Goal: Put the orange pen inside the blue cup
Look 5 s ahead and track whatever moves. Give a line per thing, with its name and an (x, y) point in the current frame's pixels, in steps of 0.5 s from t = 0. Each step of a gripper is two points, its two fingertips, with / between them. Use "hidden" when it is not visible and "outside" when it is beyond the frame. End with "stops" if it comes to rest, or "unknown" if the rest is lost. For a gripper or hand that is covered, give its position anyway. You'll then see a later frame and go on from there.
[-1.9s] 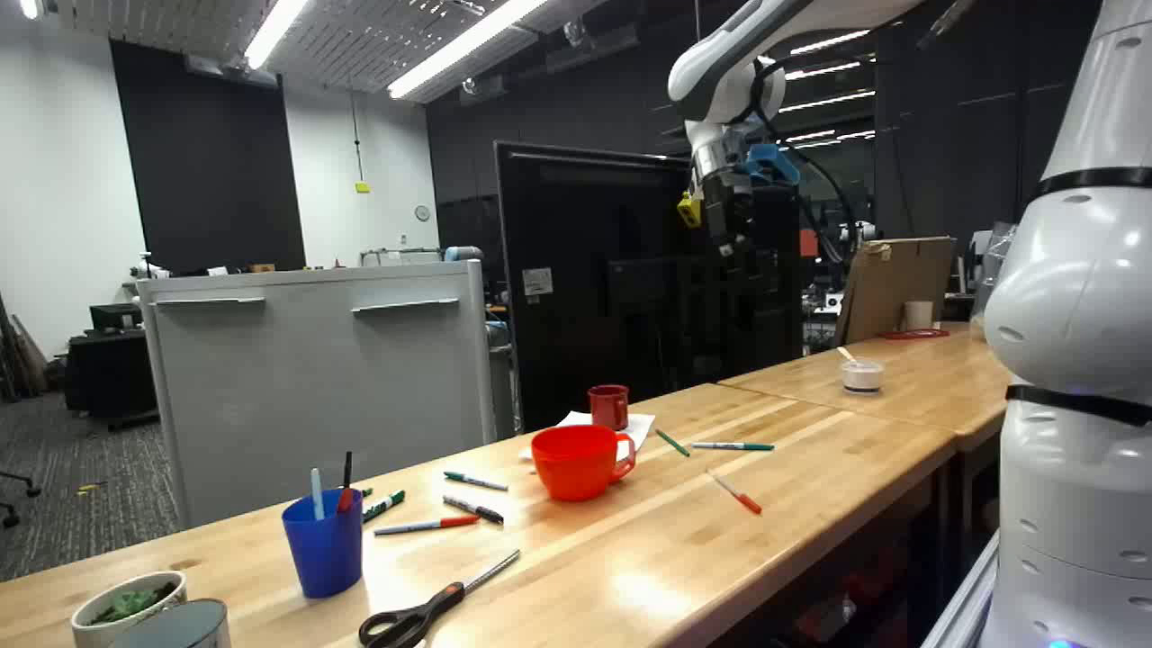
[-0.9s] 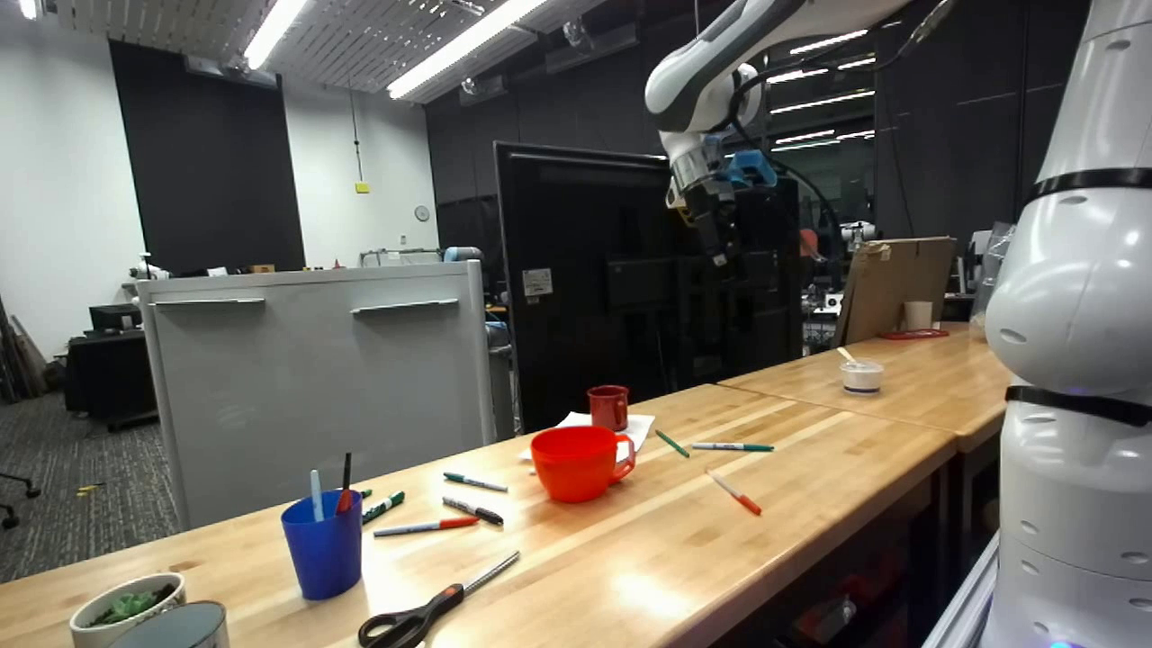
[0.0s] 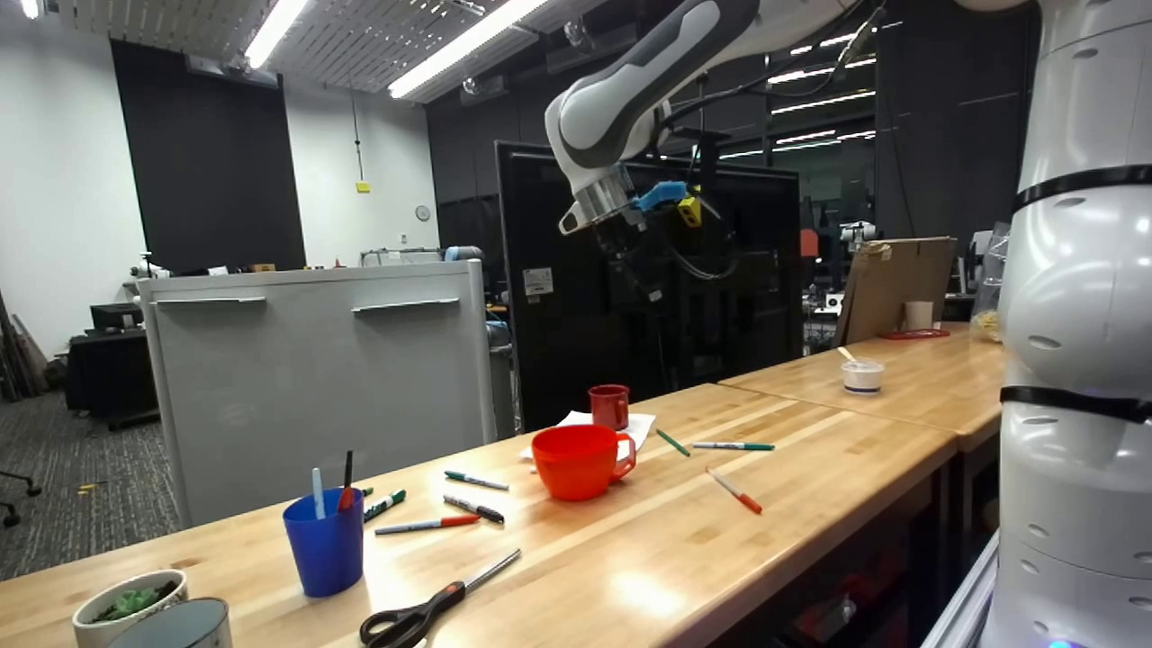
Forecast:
gripper: (650, 310)/(662, 316) (598, 310)/(618, 319) (578, 312)/(600, 322) (578, 313)/(600, 323) (547, 357)/(572, 367) (492, 399)/(522, 411) (439, 425)/(471, 439) (427, 436)/(457, 454) (429, 436)/(455, 455) (430, 459)/(446, 485) (432, 485)/(446, 512)

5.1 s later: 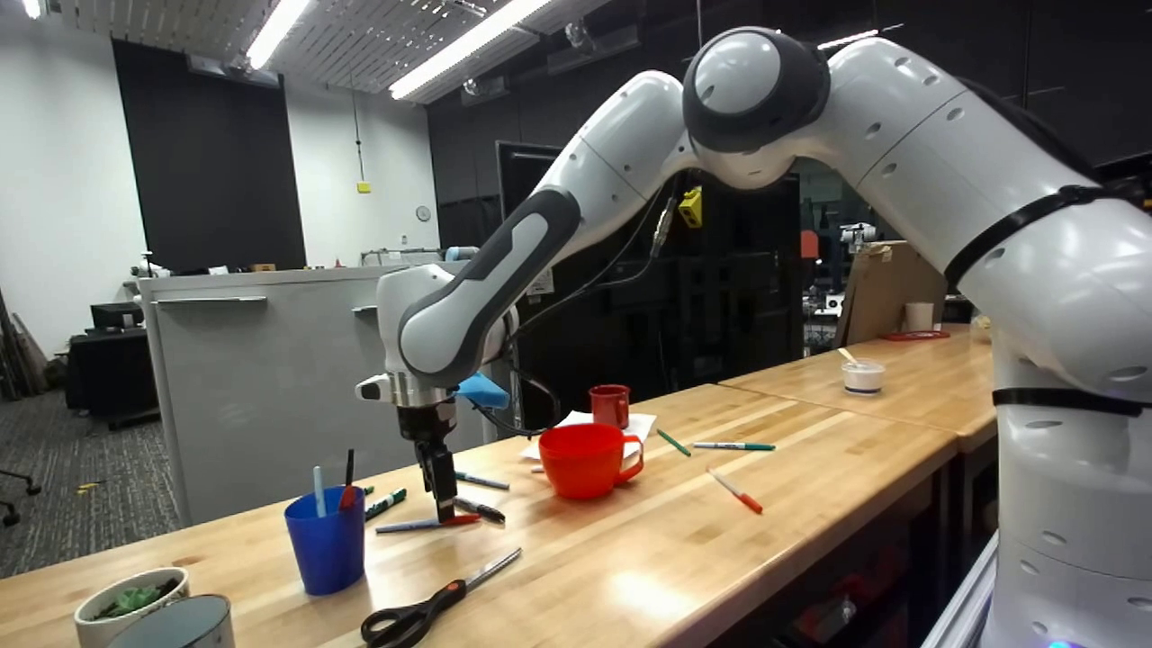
orange-capped grey pen: (427, 524) (427, 524) (427, 524) (423, 522) (416, 515) (414, 484) (417, 450) (420, 426) (409, 427) (394, 436) (382, 437)
gripper: (432, 490)/(446, 518) (430, 505)/(442, 532) (426, 517)/(430, 529) (423, 521)/(425, 525) (420, 517)/(422, 521) (412, 488)/(415, 491) (430, 436)/(434, 439) (430, 418)/(434, 421) (412, 419)/(417, 422) (395, 431)/(400, 434) (375, 423)/(381, 425)

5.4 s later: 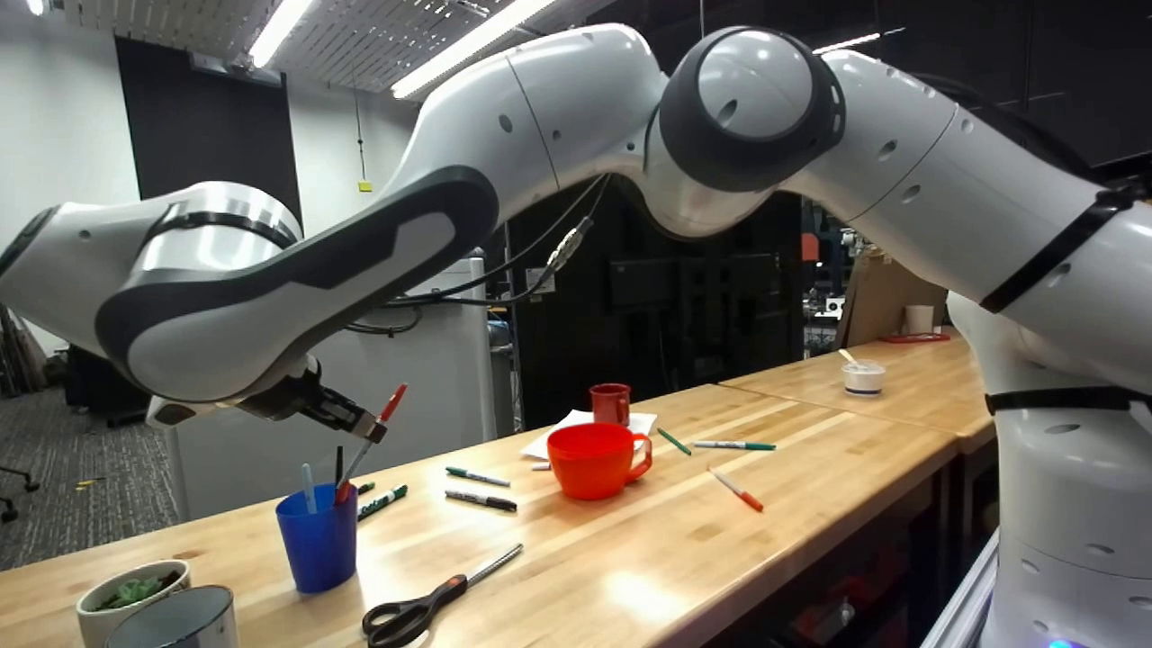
orange-capped grey pen: (373, 437) (375, 450) (375, 461) (367, 460) (360, 458) (358, 462) (361, 477) (365, 489) (361, 504) stops
blue cup: (319, 536) (328, 533) (337, 531) (344, 527) stops
gripper: (375, 433)/(380, 435) (380, 455)/(385, 458) (380, 460)/(385, 462) (372, 458)/(392, 465) (362, 450)/(400, 464) (361, 452)/(401, 467) (363, 465)/(404, 476) (350, 452)/(391, 465) (329, 397)/(359, 420) (376, 362)/(384, 390) (429, 395)/(423, 424)

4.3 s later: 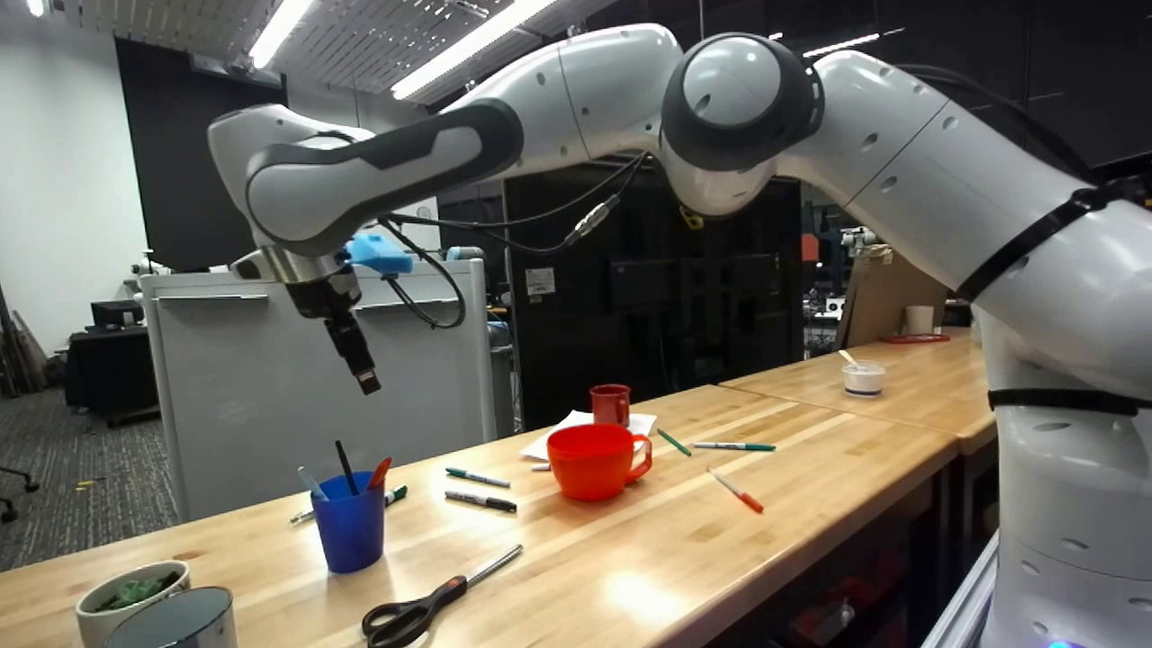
gripper: (355, 366)/(370, 392) (412, 379)/(409, 408) (459, 414)/(449, 442) (462, 411)/(452, 439) (466, 414)/(456, 442) (473, 405)/(454, 432) (486, 400)/(461, 426) (489, 402)/(462, 429) (491, 404)/(464, 431) (498, 412)/(465, 435) (515, 390)/(477, 408)

